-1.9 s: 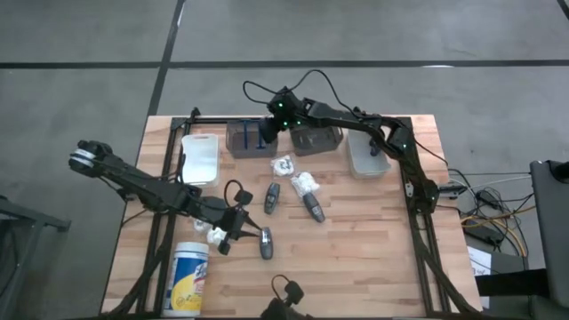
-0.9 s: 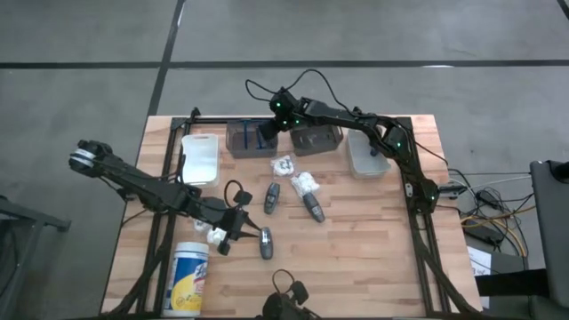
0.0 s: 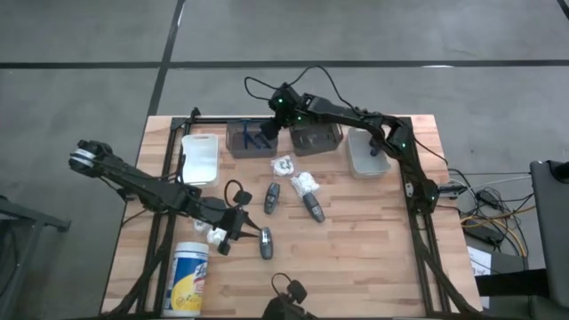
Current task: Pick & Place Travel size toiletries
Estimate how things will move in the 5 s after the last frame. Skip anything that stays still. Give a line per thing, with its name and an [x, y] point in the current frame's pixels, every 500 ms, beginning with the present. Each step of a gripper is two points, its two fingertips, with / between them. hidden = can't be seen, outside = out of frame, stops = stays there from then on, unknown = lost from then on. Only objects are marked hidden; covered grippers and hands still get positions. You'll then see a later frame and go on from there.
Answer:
robot's left gripper: [260, 230]/[258, 236] [260, 230]/[258, 236] [260, 230]/[258, 236] [262, 225]/[261, 231] [263, 219]/[262, 225] [264, 219]/[263, 225] [257, 217]/[256, 223] [232, 206]/[231, 212] [222, 203]/[221, 209] stops
robot's right gripper: [266, 126]/[272, 122] [280, 132]/[285, 125] [311, 142]/[315, 136] [331, 159]/[333, 155] [329, 174]/[330, 169] [321, 177]/[322, 173] [303, 177]/[304, 174] [300, 179]/[302, 174] [300, 185]/[305, 177] [299, 186]/[302, 180] [301, 177]/[301, 177]

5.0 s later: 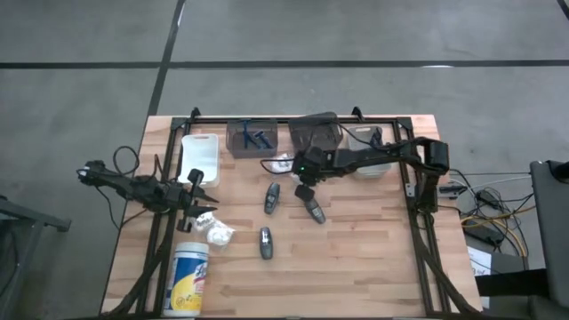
bag of cotton balls: [300, 176] [305, 174] [309, 173] [311, 165] [311, 150] [316, 136] [320, 126] stops
robot's right gripper: [301, 177]/[301, 177] [304, 178]/[304, 178] [311, 175]/[311, 174] [311, 167]/[311, 167] [311, 147]/[312, 147] [316, 136]/[316, 136] [319, 122]/[320, 122] [318, 118]/[319, 118] [319, 123]/[321, 121] stops

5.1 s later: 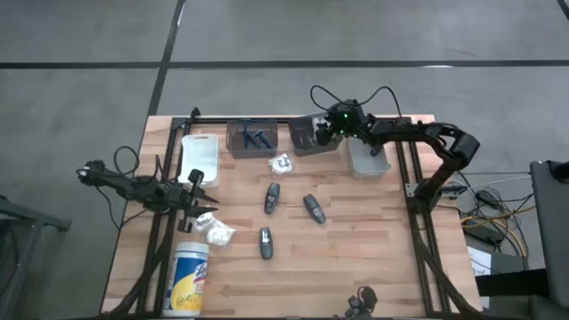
bag of cotton balls: [281, 164] [281, 164] [281, 164] [281, 164] [281, 164] [281, 164] hidden hidden [284, 167] [298, 166] [312, 163]
robot's right gripper: [317, 125]/[323, 120] [305, 141]/[310, 136] [293, 166]/[294, 160] [290, 173]/[291, 162] [286, 173]/[287, 162] [281, 174]/[281, 163] [282, 168]/[282, 162] [282, 172]/[282, 171] [287, 176]/[287, 175] [302, 173]/[302, 172] [321, 169]/[321, 169]

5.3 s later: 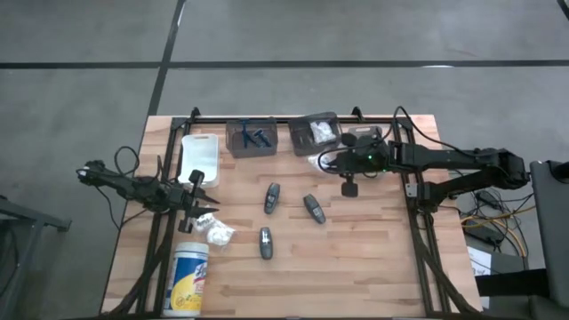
bag of cotton balls: [321, 162] [322, 139] [324, 126] [323, 128] [325, 128] [325, 132] stops
robot's right gripper: [325, 168]/[325, 167] [322, 141]/[323, 140] [326, 133]/[326, 132] [325, 134]/[325, 133] [327, 133]/[328, 130] [326, 136]/[329, 129] [326, 138]/[332, 127] [329, 135]/[337, 121] [330, 146]/[336, 133] [331, 172]/[335, 162] [336, 189]/[336, 178]

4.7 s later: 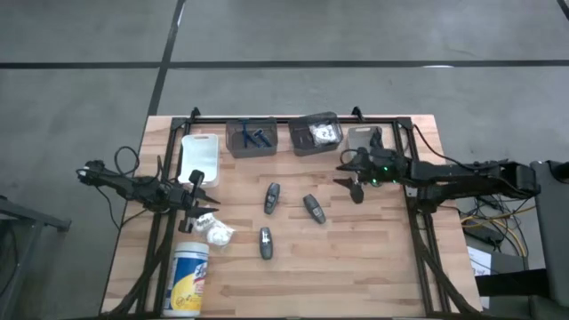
robot's left gripper: [222, 206]/[221, 212] [222, 206]/[221, 212] [223, 206]/[221, 211] [226, 200]/[225, 205] [240, 208]/[239, 213] [240, 230]/[240, 235] [232, 238]/[231, 243] [224, 236]/[224, 241] [220, 229]/[221, 239] [218, 230]/[219, 238] [221, 234]/[221, 234]
robot's right gripper: [333, 180]/[336, 170] [338, 196]/[337, 184] [339, 203]/[338, 187] [348, 209]/[343, 189] stops

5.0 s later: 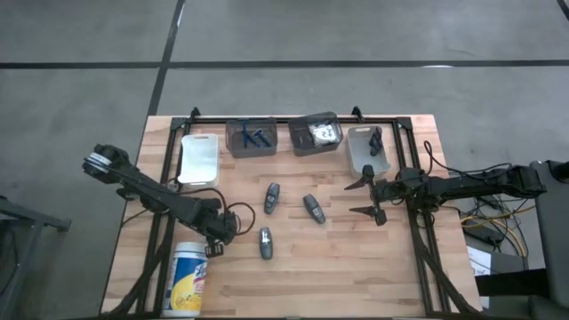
bag of cotton balls: hidden [222, 236] [229, 236] [247, 223] [265, 210] [280, 199] [282, 196] [293, 186] [300, 175] [303, 171] [304, 177]
robot's left gripper: [221, 234]/[221, 234] [226, 234]/[226, 234] [228, 235]/[228, 235] [246, 230]/[246, 230] [272, 215]/[272, 216] [279, 199]/[279, 199] [281, 196]/[281, 196] [289, 186]/[289, 187] [299, 170]/[300, 170] [300, 170]/[300, 170] [300, 171]/[302, 174]

